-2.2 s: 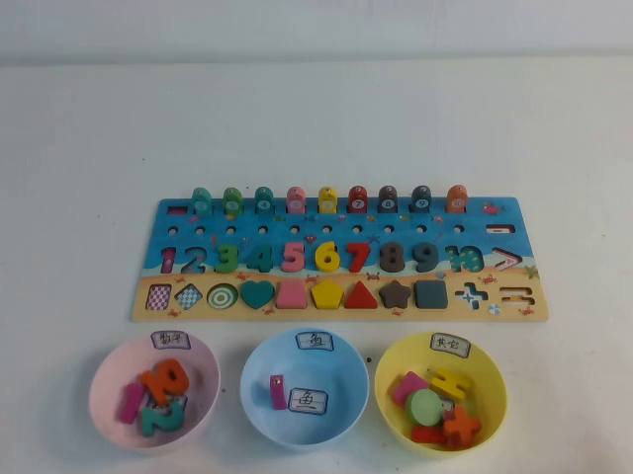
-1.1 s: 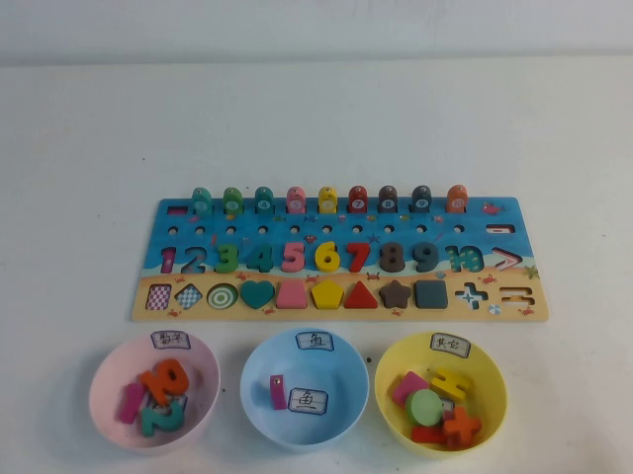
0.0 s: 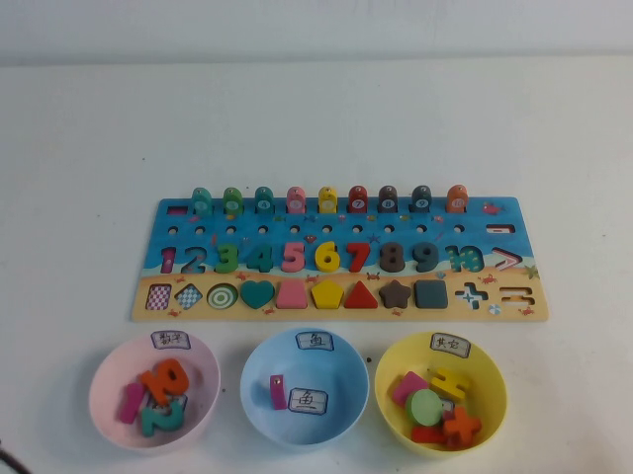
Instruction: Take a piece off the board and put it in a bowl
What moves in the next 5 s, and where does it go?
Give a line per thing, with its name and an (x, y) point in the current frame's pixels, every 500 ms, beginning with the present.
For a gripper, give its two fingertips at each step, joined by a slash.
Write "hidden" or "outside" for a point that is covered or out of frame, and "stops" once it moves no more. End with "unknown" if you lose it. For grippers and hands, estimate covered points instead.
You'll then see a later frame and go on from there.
teal wooden fish piece: (202, 200) (202, 200) (202, 200) (202, 200) (202, 200) (202, 200) (202, 200) (202, 200) (201, 198) (199, 188) (197, 177)
robot's left gripper: outside (26, 229)/(26, 229) (111, 160)/(111, 160) (190, 164)/(190, 164) (183, 171)/(209, 173) (180, 181)/(207, 184) (182, 188)/(208, 190) (185, 189)/(211, 192) (188, 203)/(214, 205) (193, 203)/(209, 205) (192, 185)/(208, 186)

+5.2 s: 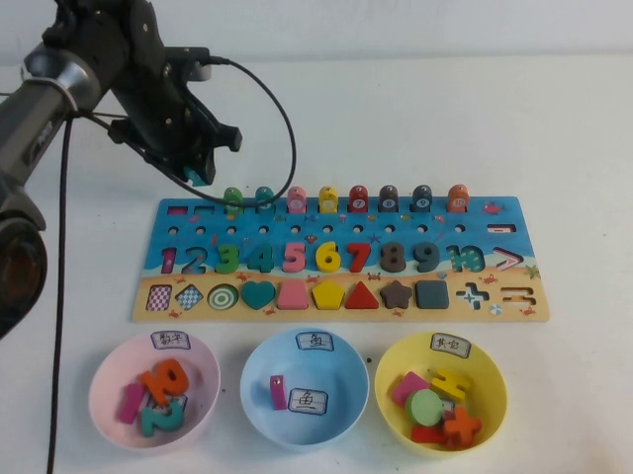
teal wooden fish piece: (196, 173) hidden hidden hidden hidden hidden hidden hidden hidden hidden (348, 383)
light blue bowl: (305, 389) (305, 389) (305, 389) (305, 389) (305, 389) (305, 389) (305, 389) (305, 389) (308, 387) (312, 381) (316, 374)
magenta wooden fish piece: (278, 392) (278, 392) (278, 392) hidden hidden (278, 392) (278, 392) (278, 392) (280, 389) (284, 383) (288, 377)
robot's left gripper: (190, 175)/(206, 176) (155, 96)/(173, 98) (200, 282)/(218, 292) (280, 392)/(286, 414) (305, 400)/(306, 422) (337, 381)/(334, 400) (347, 374)/(343, 393) (344, 381)/(341, 399) (343, 387)/(340, 408) (367, 330)/(368, 362) (343, 250)/(344, 253)

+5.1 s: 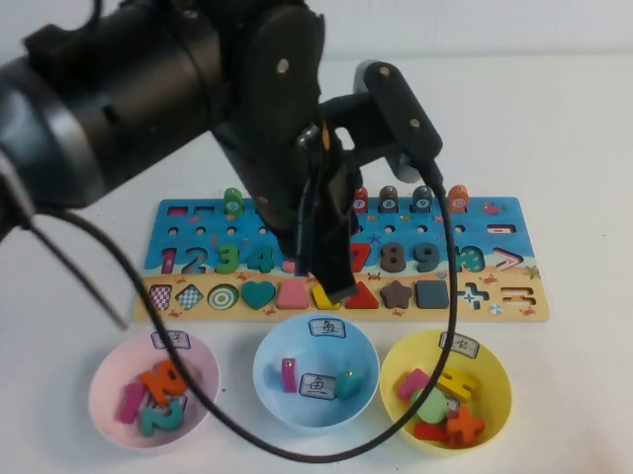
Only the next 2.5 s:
robot's left gripper: (328, 248)/(329, 249) (223, 321)/(223, 321) (148, 408)/(148, 408) (159, 386)/(159, 386) outside outside

